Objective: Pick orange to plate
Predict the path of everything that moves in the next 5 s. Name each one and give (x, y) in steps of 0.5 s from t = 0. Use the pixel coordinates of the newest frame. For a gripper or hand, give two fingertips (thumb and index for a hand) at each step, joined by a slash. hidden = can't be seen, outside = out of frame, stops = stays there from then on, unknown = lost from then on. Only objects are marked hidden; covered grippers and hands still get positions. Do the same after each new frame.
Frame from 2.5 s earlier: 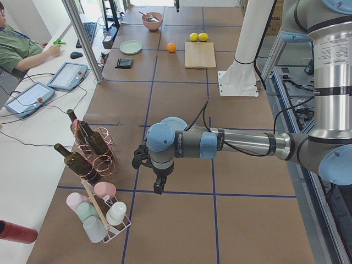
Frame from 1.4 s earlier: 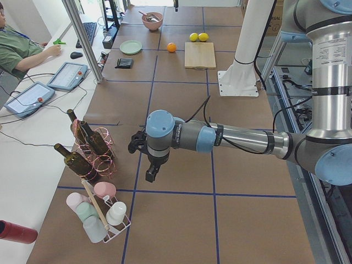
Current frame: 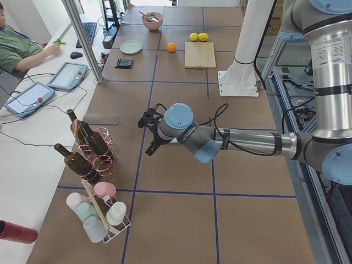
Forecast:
light blue plate: (172, 131) (172, 131) (172, 131) (172, 131) (172, 129) (172, 128) (170, 122) (165, 102) (161, 84) (162, 82) (163, 80)
robot's left gripper: (150, 151)/(162, 136) (162, 150)/(167, 136) (167, 147)/(168, 138) (168, 144)/(168, 137) (169, 145)/(169, 139) (170, 144)/(170, 139) (170, 138)/(170, 137) (167, 118)/(167, 118) (161, 92)/(161, 92) (162, 88)/(162, 88) (163, 88)/(163, 88)

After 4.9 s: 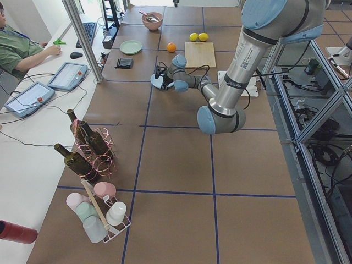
robot's left gripper: (162, 88)/(163, 88) (164, 90)/(165, 82) (158, 89)/(163, 78) (145, 119)/(152, 106) (145, 167)/(155, 151) (163, 193)/(169, 173) (165, 196)/(170, 176) stops
robot's right gripper: (177, 8)/(175, 4) (176, 8)/(174, 4) (175, 9)/(172, 4) (173, 11)/(170, 7) (169, 17)/(166, 12) (168, 22)/(165, 18) (169, 36)/(168, 30) (172, 45)/(171, 38) (174, 49)/(173, 42) (174, 52)/(173, 44) (173, 53)/(171, 46)

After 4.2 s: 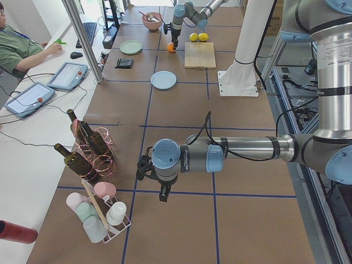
orange: (172, 47) (172, 47) (172, 47) (169, 50) (165, 56) (161, 61) (160, 71) (162, 76) stops
person's hand: (59, 43)/(62, 45) (57, 41)/(60, 42) (55, 39)/(59, 40) (54, 38)/(58, 39) (54, 39)/(57, 40) (54, 39)/(57, 41) (54, 39)/(57, 41) (54, 38)/(58, 40) (53, 38)/(57, 40) (52, 38)/(56, 39) (49, 37)/(55, 38)
robot's right gripper: (174, 51)/(173, 44) (174, 52)/(172, 45) (172, 53)/(170, 46) (171, 53)/(170, 46) (166, 54)/(165, 48) (159, 64)/(160, 57) (159, 79)/(161, 72) (159, 81)/(161, 73) (161, 83)/(163, 74) (159, 81)/(161, 72) (154, 62)/(154, 54)

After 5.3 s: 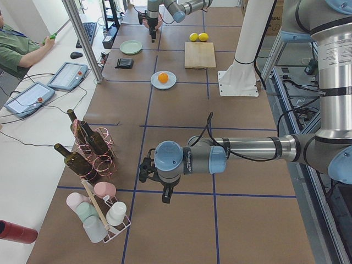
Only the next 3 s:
robot's left gripper: (168, 197)/(173, 176) (168, 197)/(172, 176) (165, 194)/(169, 174) (164, 192)/(169, 172) stops
robot's right gripper: (153, 42)/(151, 35) (159, 17)/(155, 12) (175, 8)/(173, 3) (180, 8)/(179, 3) stops

